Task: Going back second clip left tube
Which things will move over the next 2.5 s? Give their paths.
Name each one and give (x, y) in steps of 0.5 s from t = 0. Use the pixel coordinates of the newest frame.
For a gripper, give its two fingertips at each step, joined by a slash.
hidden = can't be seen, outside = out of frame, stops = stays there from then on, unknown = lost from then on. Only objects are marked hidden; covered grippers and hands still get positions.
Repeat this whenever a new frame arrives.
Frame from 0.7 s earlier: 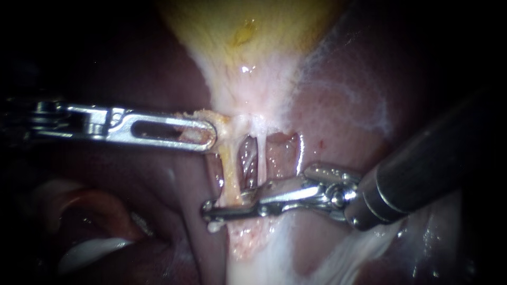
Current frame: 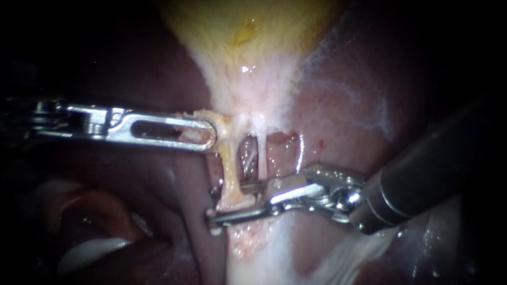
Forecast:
left gripper: (216, 137)/(214, 130) (215, 137)/(213, 130) (215, 138)/(213, 131) (218, 138)/(216, 131) (225, 139)/(222, 131) (232, 139)/(229, 132)
right gripper: (211, 222)/(214, 193) (218, 224)/(223, 184) (227, 225)/(232, 182) (246, 214)/(249, 170) (274, 201)/(276, 155) (302, 189)/(302, 141)

